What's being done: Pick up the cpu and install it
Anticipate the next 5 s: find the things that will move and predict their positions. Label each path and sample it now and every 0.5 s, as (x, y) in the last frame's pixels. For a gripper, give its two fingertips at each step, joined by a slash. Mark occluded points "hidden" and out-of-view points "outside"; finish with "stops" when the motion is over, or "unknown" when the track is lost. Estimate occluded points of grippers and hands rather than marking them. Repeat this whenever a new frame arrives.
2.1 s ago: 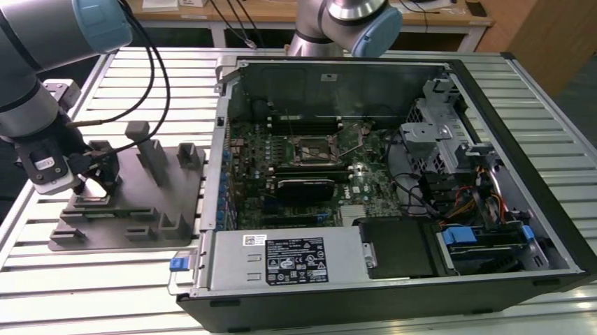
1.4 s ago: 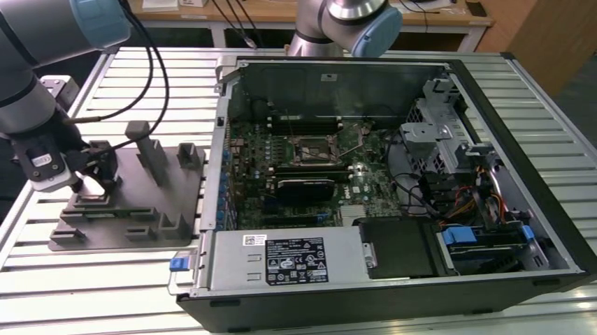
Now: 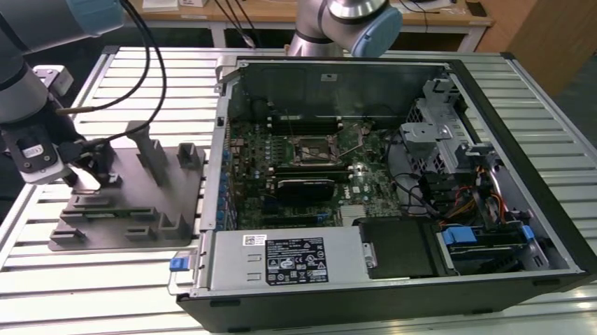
silver square CPU: (85, 180) (83, 177) (80, 174) (77, 171) (74, 167) (71, 164) (68, 160) (65, 157) (62, 153) (58, 149) (55, 145)
gripper: (108, 186)/(82, 186) (106, 183)/(79, 183) (104, 180)/(77, 180) (102, 177)/(74, 177) (99, 174)/(71, 174) (96, 171)/(68, 171) (94, 167)/(65, 167) (91, 164)/(62, 164) (88, 160)/(58, 160) (85, 156)/(54, 156) (82, 151)/(51, 152)

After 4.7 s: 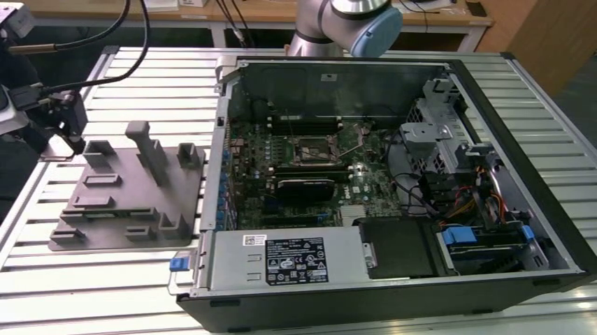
silver square CPU: (57, 148) (53, 144) (49, 140) (45, 136) (42, 132) (38, 127) (34, 123) (30, 118) (25, 114) (21, 108) (17, 104)
gripper: (83, 154)/(53, 154) (81, 150)/(49, 150) (78, 146)/(46, 146) (75, 142)/(43, 143) (72, 139)/(39, 139) (69, 135)/(36, 135) (65, 130)/(32, 130) (62, 126)/(28, 126) (58, 121)/(23, 121) (54, 116)/(19, 116) (51, 112)/(15, 112)

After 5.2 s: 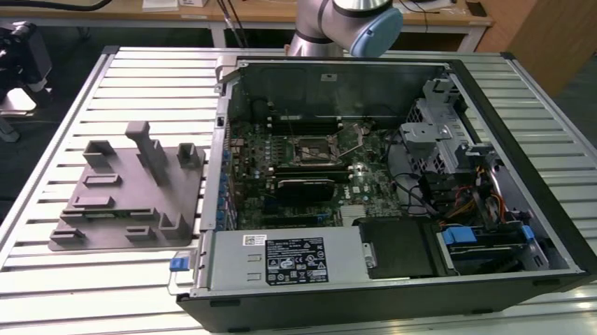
silver square CPU: (15, 102) (14, 100) (14, 99) (17, 99) (24, 99) (32, 99) (40, 99) (49, 99) (57, 99) (66, 99) (75, 99)
gripper: (50, 110)/(14, 110) (48, 108)/(11, 108) (48, 108)/(11, 108) (51, 108)/(15, 108) (57, 108)/(21, 108) (65, 108)/(29, 108) (73, 108)/(37, 108) (81, 107)/(45, 108) (90, 107)/(54, 108) (98, 107)/(62, 107) (106, 107)/(70, 107)

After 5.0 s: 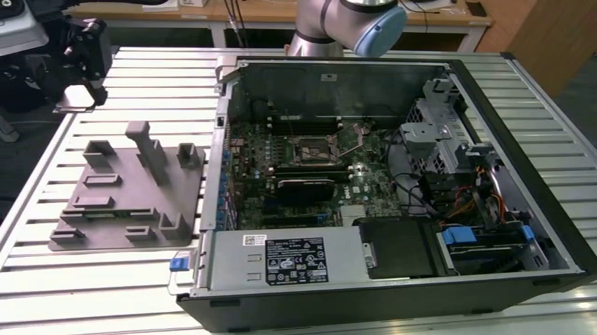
silver square CPU: (75, 99) (83, 98) (92, 98) (100, 98) (108, 98) (116, 98) (125, 98) (133, 98) (141, 98) (149, 98) (158, 98)
gripper: (106, 107)/(70, 107) (113, 107)/(78, 107) (121, 107)/(86, 107) (129, 107)/(94, 107) (136, 107)/(101, 107) (144, 107)/(109, 107) (152, 107)/(117, 107) (159, 107)/(124, 107) (167, 107)/(132, 107) (175, 107)/(140, 107) (183, 107)/(149, 107)

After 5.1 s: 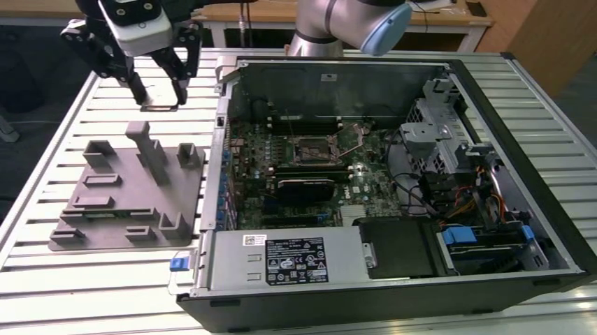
silver square CPU: (160, 98) (169, 98) (180, 98) (191, 98) (201, 98) (212, 97) (223, 97) (235, 97) (247, 97) (260, 97) (272, 97)
gripper: (185, 107)/(151, 107) (194, 107)/(160, 107) (204, 107)/(170, 107) (214, 107)/(180, 107) (224, 106)/(190, 107) (234, 106)/(201, 107) (245, 106)/(212, 106) (256, 106)/(223, 106) (267, 106)/(235, 106) (279, 106)/(247, 106) (291, 106)/(258, 106)

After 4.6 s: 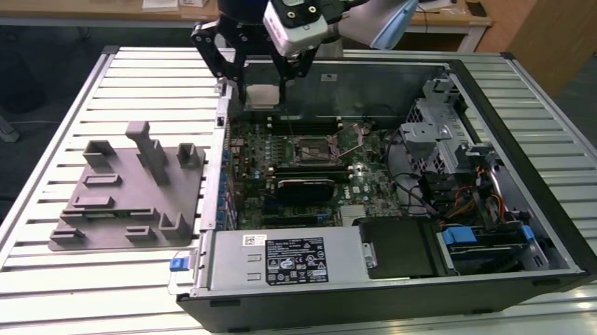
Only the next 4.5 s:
silver square CPU: (262, 97) (274, 97) (287, 97) (300, 97) (310, 98) (317, 99) (320, 103) (322, 107) (325, 111) (328, 116)
gripper: (282, 106)/(249, 106) (293, 106)/(261, 106) (305, 106)/(272, 106) (318, 106)/(286, 106) (328, 106)/(296, 106) (333, 108)/(302, 108) (337, 112)/(306, 112) (339, 115)/(309, 115) (341, 119)/(311, 119) (342, 123)/(312, 124)

